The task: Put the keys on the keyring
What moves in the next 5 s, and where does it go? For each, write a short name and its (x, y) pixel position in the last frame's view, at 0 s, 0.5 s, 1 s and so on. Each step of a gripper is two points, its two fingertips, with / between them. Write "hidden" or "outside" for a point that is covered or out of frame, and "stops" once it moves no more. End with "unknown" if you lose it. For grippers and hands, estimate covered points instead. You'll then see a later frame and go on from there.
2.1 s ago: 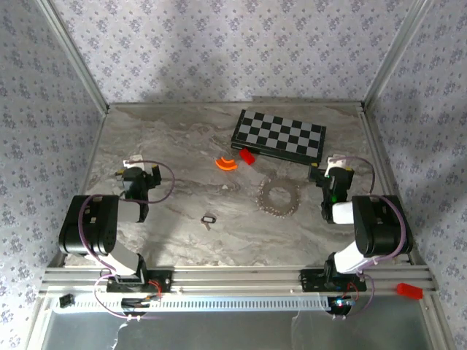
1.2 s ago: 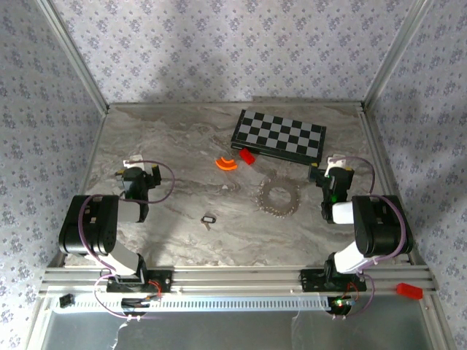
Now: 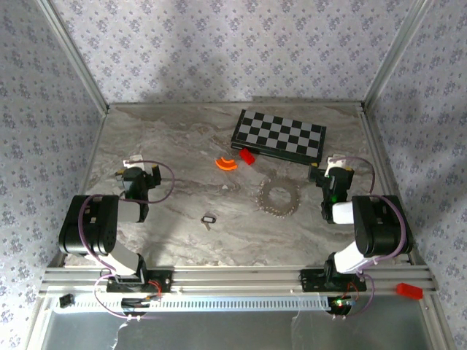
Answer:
robot's left gripper: (125, 171)/(150, 167) (125, 171)/(150, 167) (125, 171)/(150, 167) (125, 171)/(150, 167) (124, 169)/(150, 164) (139, 153)/(166, 151) (184, 179)/(208, 180) (223, 200)/(242, 209) (235, 200)/(251, 210) (241, 202)/(254, 214) (243, 205)/(255, 216)
robot's right gripper: (317, 165)/(342, 168) (317, 165)/(342, 168) (317, 165)/(342, 168) (317, 165)/(342, 169) (315, 164)/(341, 167) (301, 149)/(331, 149) (285, 181)/(312, 177) (277, 205)/(301, 203) (281, 210)/(297, 213) (283, 209)/(290, 210) (281, 209)/(286, 209)

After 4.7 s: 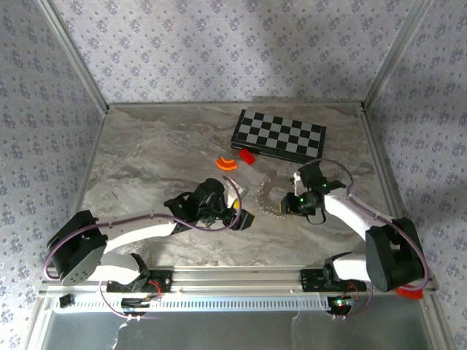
large metal ring with small keyrings: (279, 196) (279, 196) (279, 196) (279, 196) (279, 196) (279, 196) (279, 196) (278, 197) (268, 204) (249, 223) (241, 230)
robot's left gripper: (241, 204)/(254, 216) (243, 205)/(255, 216) (241, 206)/(253, 218) (240, 204)/(251, 216) (239, 203)/(251, 215) (238, 203)/(250, 215) (236, 202)/(248, 214) (234, 201)/(247, 213) (231, 198)/(243, 210) (225, 203)/(232, 215) (225, 207)/(228, 220)
robot's right gripper: (283, 210)/(289, 211) (280, 209)/(284, 210) (279, 209)/(283, 209) (279, 211)/(283, 212) (279, 212)/(282, 212) (279, 211)/(282, 212) (280, 213)/(282, 213) (280, 212)/(280, 212) (269, 209)/(270, 209) (259, 209)/(259, 209) (250, 214)/(250, 214)

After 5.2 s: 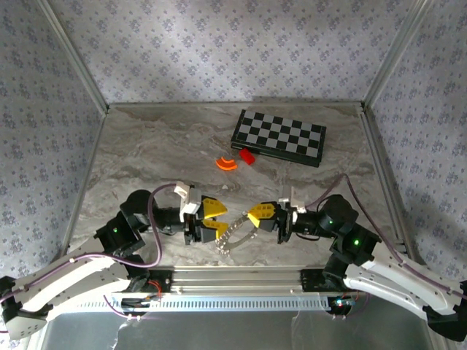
robot's left gripper: (227, 210)/(228, 224) (233, 214)/(232, 227) (237, 211)/(237, 222) (239, 208)/(240, 219) (242, 213)/(243, 221) (245, 219)/(245, 219) (236, 218)/(236, 218) (233, 225)/(233, 225) (235, 229)/(235, 229) stops
robot's right gripper: (249, 214)/(249, 213) (248, 217)/(248, 217) (248, 217)/(248, 216) (248, 217)/(248, 217) (248, 218)/(248, 217) (248, 217)/(248, 217) (253, 225)/(257, 208) (242, 234)/(245, 222) (239, 234)/(241, 224) stops

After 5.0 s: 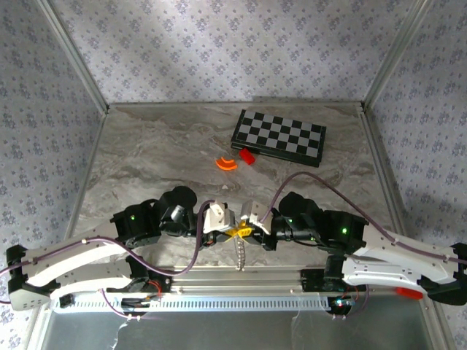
large metal ring with small keyrings: (239, 241) (238, 238) (237, 239) (242, 237) (230, 241) (234, 239) (238, 238) stops
robot's left gripper: (236, 231)/(236, 231) (236, 230)/(236, 231) (235, 232)/(235, 232) (231, 222)/(233, 238) (229, 219)/(229, 230) (231, 221)/(231, 231) (235, 226)/(235, 227) stops
robot's right gripper: (239, 232)/(240, 227) (239, 232)/(240, 228) (239, 233)/(239, 232) (243, 229)/(243, 228) (235, 228)/(235, 227) (238, 227)/(238, 226) (240, 227)/(240, 227) (247, 233)/(247, 224) (254, 233)/(256, 217) (246, 233)/(248, 221) (241, 233)/(242, 226)

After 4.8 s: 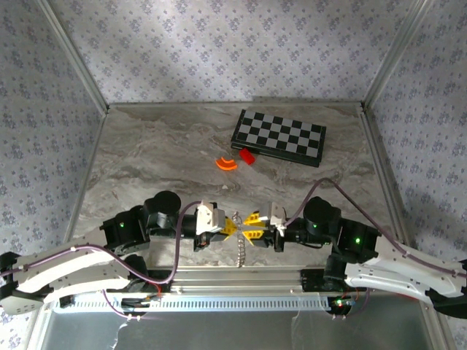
large metal ring with small keyrings: (239, 239) (239, 238) (238, 241) (235, 243) (237, 240) (237, 239) (235, 240) (234, 239) (233, 237) (227, 231) (208, 213)
robot's left gripper: (235, 228)/(235, 228) (235, 228)/(235, 228) (224, 222)/(225, 233) (230, 225)/(230, 234) (229, 225)/(230, 235) (230, 223)/(231, 233) (232, 226)/(233, 231) (233, 229)/(233, 229) (232, 227)/(232, 227) (225, 219)/(225, 219) (200, 200)/(200, 200)
robot's right gripper: (243, 233)/(244, 224) (240, 230)/(240, 230) (239, 234)/(240, 234) (237, 236)/(237, 235) (237, 235)/(237, 234) (237, 231)/(237, 231) (236, 232)/(236, 231) (236, 232)/(236, 231) (239, 242)/(242, 219) (244, 216)/(258, 192) (235, 210)/(250, 194)

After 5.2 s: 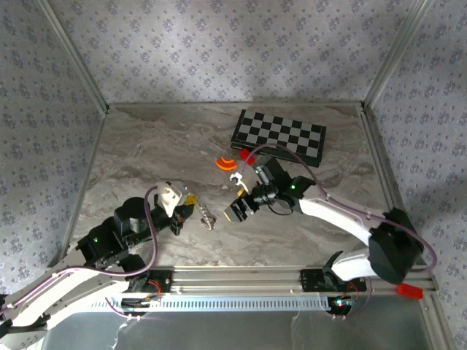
large metal ring with small keyrings: (199, 207) (190, 199) (186, 197) (183, 194) (182, 192) (183, 194) (181, 196) (176, 198) (176, 201) stops
key with black tag: (208, 221) (208, 221) (208, 221) (208, 221) (208, 222) (207, 225) (209, 221) (222, 222) (239, 235) (245, 240) (248, 243)
robot's left gripper: (195, 198)/(196, 199) (186, 191)/(186, 191) (180, 183)/(180, 183) (179, 181)/(179, 181) (179, 180)/(179, 180) (178, 180)/(179, 180) (177, 181)/(177, 181) (175, 186)/(175, 186) (173, 188)/(173, 188) (177, 191)/(177, 191) (176, 191)/(176, 191)
robot's right gripper: (226, 212)/(239, 195) (211, 210)/(217, 197) (207, 211)/(211, 201) (206, 217)/(208, 211) (204, 218)/(205, 215) (205, 218)/(205, 217) (211, 215)/(211, 215) (227, 219)/(227, 219) (249, 233)/(249, 233) (252, 237)/(253, 237) (251, 237)/(252, 235)

